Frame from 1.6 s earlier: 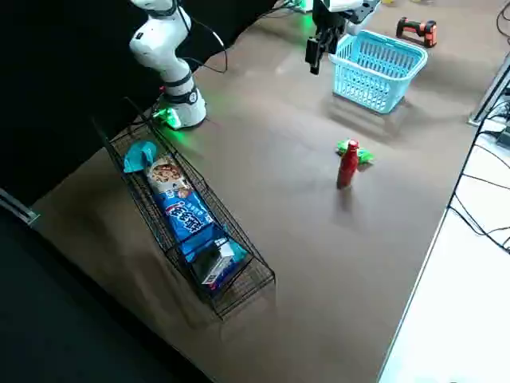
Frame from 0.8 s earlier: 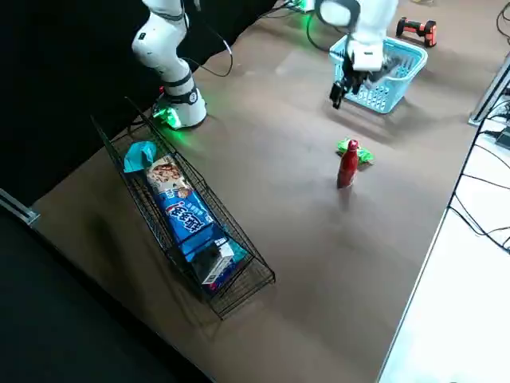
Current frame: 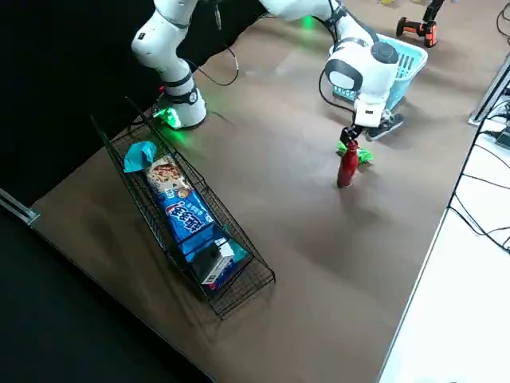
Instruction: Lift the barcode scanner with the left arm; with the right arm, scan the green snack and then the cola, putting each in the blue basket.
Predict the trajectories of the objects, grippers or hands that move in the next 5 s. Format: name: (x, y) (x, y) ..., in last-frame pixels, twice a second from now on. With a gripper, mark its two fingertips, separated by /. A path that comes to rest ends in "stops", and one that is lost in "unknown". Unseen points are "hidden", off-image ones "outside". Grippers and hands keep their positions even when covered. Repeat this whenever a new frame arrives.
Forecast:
black and orange barcode scanner: (418, 31) (418, 31) (418, 31) (419, 28) (427, 14) (434, 1) hidden hidden hidden hidden hidden
green snack packet: (355, 152) (354, 153) (354, 153) (354, 153) (354, 153) (355, 152) (368, 135) (375, 95) (379, 58) (380, 25) (381, 11)
left gripper: (344, 147)/(351, 138) (343, 149)/(352, 140) (342, 150)/(352, 142) (341, 151)/(352, 144) (343, 150)/(350, 145) (345, 148)/(349, 145) (356, 134)/(359, 131) (364, 96)/(366, 93) (369, 60)/(371, 57) (371, 29)/(373, 26) (372, 15)/(375, 12)
right gripper: (425, 25)/(427, 18) (423, 27)/(425, 20) (421, 30)/(423, 23) (421, 29)/(422, 23) (428, 15)/(430, 11) (435, 2)/(437, 0) outside outside outside outside outside

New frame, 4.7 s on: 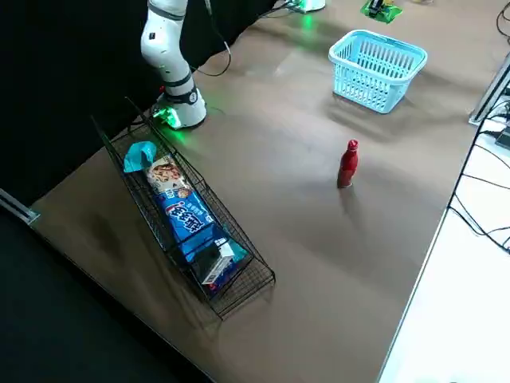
green snack packet: (381, 10) (382, 11) (383, 12) (383, 15) (378, 56) (373, 93) stops
left gripper: (372, 14)/(375, 11) (373, 15)/(375, 12) (373, 17)/(376, 13) (374, 18)/(376, 15) (378, 31)/(382, 25) (381, 46)/(386, 36) (368, 90)/(373, 80) (355, 134)/(360, 124) (348, 150)/(355, 141) (346, 152)/(354, 143) (349, 151)/(353, 145)

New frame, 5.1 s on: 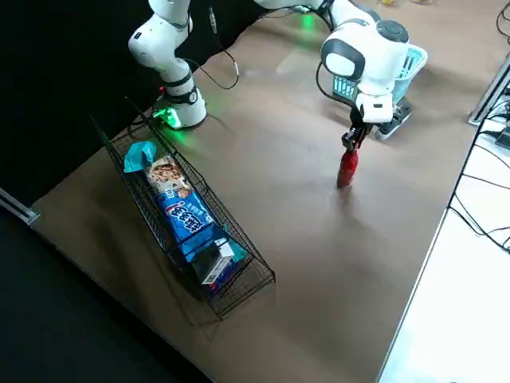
red cola bottle: (347, 165) (356, 115) (365, 65) (371, 31) (376, 12) (381, 7) (382, 5) (382, 5) (382, 4) (379, 13) (374, 24)
left gripper: (349, 151)/(353, 146) (358, 100)/(362, 95) (368, 48)/(370, 44) outside outside outside outside outside outside outside outside

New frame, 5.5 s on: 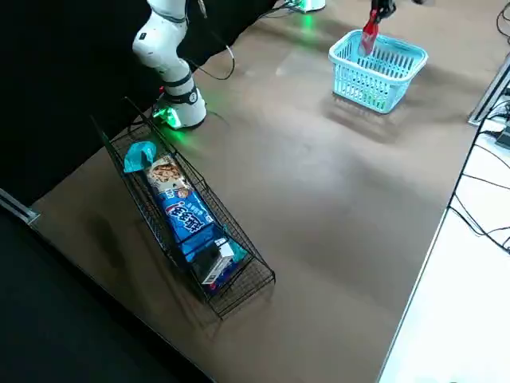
black and orange barcode scanner: hidden hidden (426, 11) (420, 21) (414, 32) stops
red cola bottle: (369, 35) (366, 49) (362, 62) (362, 65) stops
left gripper: (373, 17)/(378, 20) (369, 31)/(374, 34) (366, 44)/(370, 48) (364, 48)/(370, 51) (363, 52)/(369, 55) (365, 40)/(373, 50) (365, 42)/(372, 48) (365, 52)/(371, 47) (352, 61)/(359, 50) (331, 65)/(339, 52) (317, 57)/(325, 43)
right gripper: outside outside (426, 14)/(429, 8) (421, 24)/(423, 17) (415, 34)/(418, 27) (427, 24)/(430, 16) outside outside outside outside outside

